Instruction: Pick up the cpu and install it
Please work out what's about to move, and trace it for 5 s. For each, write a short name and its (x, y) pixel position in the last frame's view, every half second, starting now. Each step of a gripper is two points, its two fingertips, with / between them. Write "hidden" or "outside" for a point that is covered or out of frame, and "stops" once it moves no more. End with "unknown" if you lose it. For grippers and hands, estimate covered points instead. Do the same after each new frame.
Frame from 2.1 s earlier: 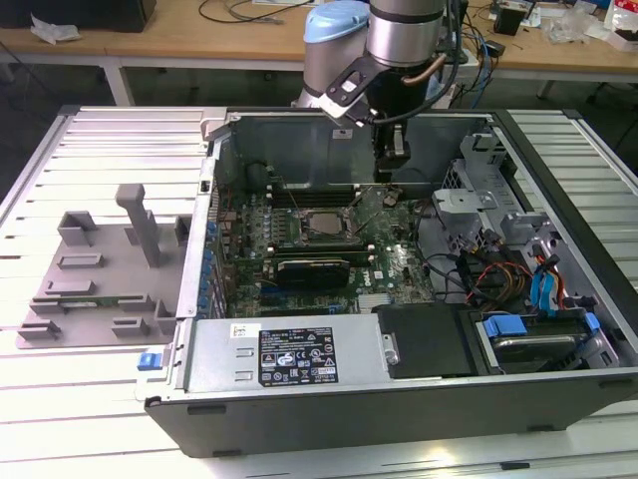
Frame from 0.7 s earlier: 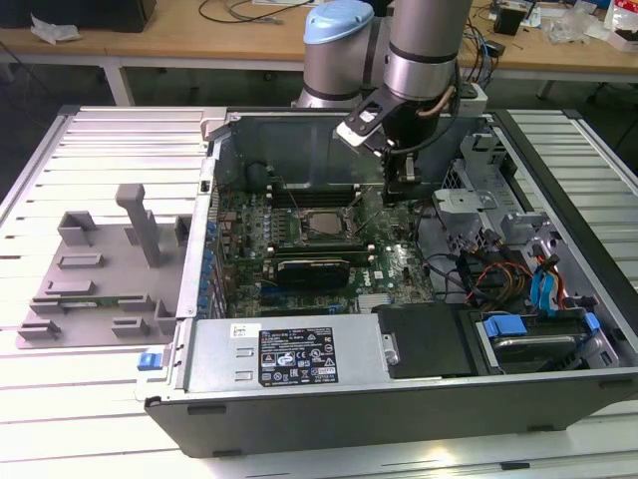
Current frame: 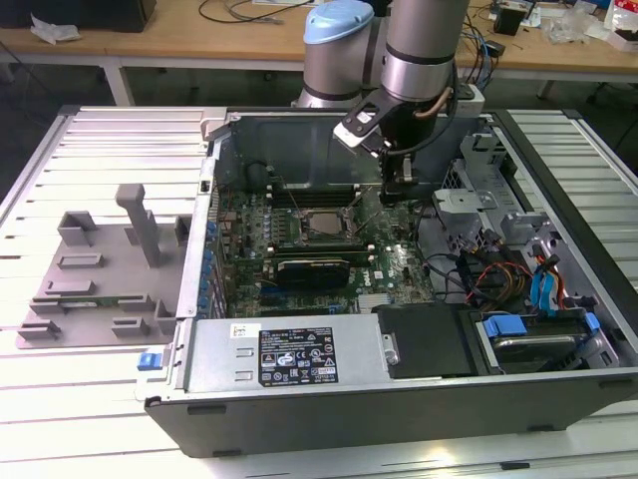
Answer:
metal CPU socket load plate: (366, 210) (359, 208) (352, 208) (345, 209) (333, 217) (328, 221) stops
gripper: (387, 202)/(387, 202) (382, 202)/(382, 202) (370, 203)/(370, 202) (358, 203)/(358, 202) (353, 203)/(353, 202) (351, 204)/(351, 204) (343, 208)/(343, 208) (332, 210)/(332, 210) stops

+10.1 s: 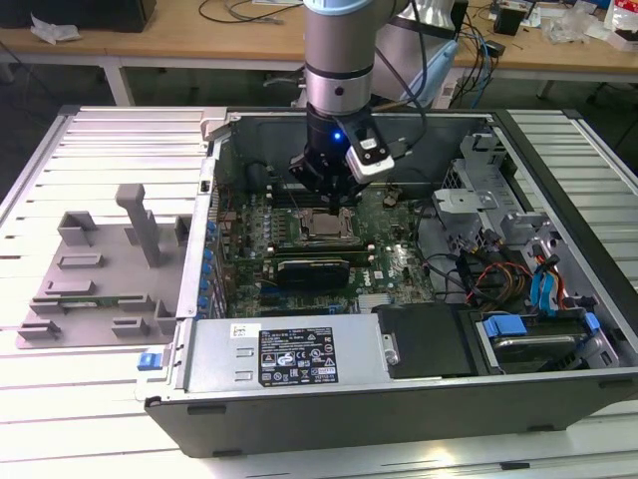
gripper: (335, 213)/(334, 213) (331, 214)/(331, 214) (323, 215)/(323, 215) (316, 219)/(316, 219) (311, 223)/(311, 223) (309, 225)/(309, 225) stops

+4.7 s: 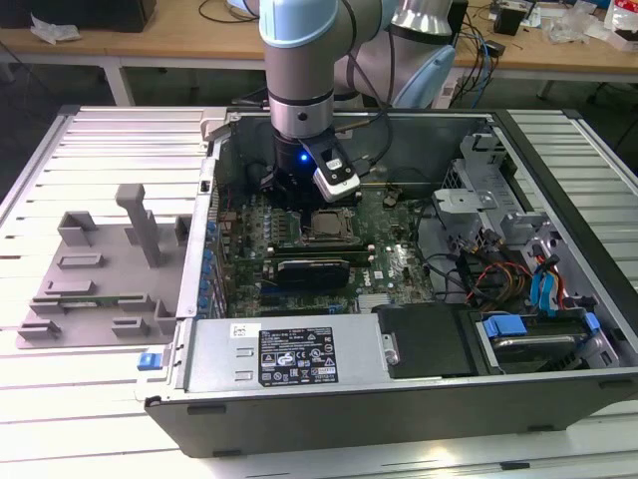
gripper: (307, 227)/(307, 227) (307, 225)/(307, 225) (307, 224)/(307, 225) (308, 218)/(307, 218) (308, 217)/(307, 217) (311, 217)/(310, 217) (327, 217)/(327, 217) (329, 214)/(328, 214) (329, 209)/(329, 209) stops

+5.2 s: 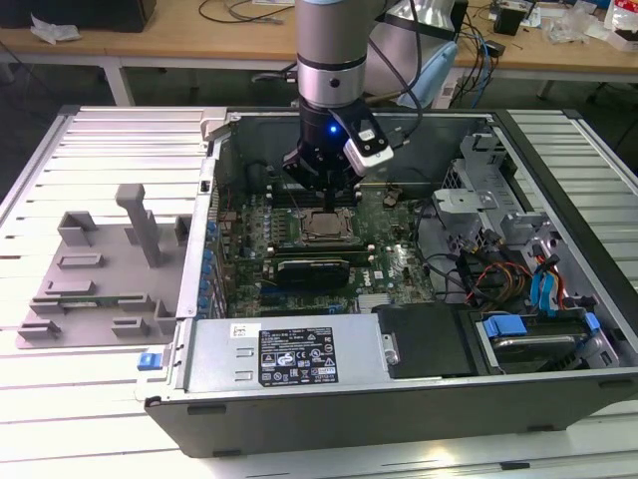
gripper: (329, 209)/(329, 209) (329, 207)/(329, 207) (330, 203)/(330, 203) (326, 203)/(326, 203) (312, 203)/(312, 203) (305, 203)/(305, 203) (299, 203)/(298, 203) (288, 204)/(287, 204) (280, 203)/(280, 203) (279, 199)/(279, 199) (279, 198)/(279, 198)

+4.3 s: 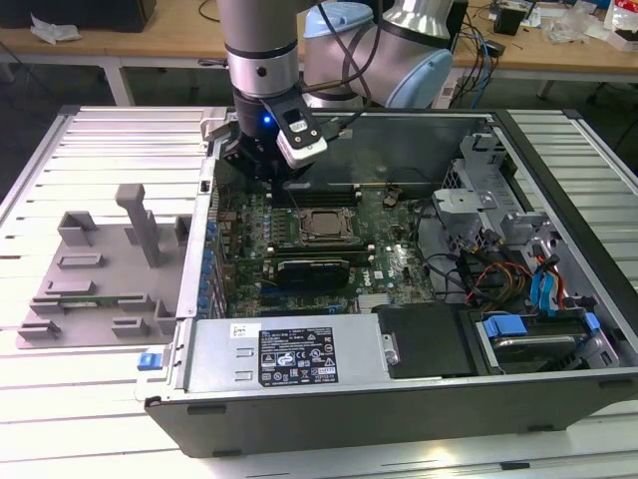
thin metal socket lever: (291, 196) (291, 196) (291, 196) (293, 196) (300, 196) (306, 197) (312, 197) (317, 199) stops
gripper: (279, 200)/(279, 200) (279, 198)/(279, 198) (278, 198)/(277, 198) (275, 196)/(274, 196) (274, 184)/(273, 184) (285, 184)/(284, 184) (296, 184)/(295, 184) (303, 185)/(303, 185) (304, 186)/(303, 186) (305, 190)/(304, 190) (306, 193)/(306, 193)

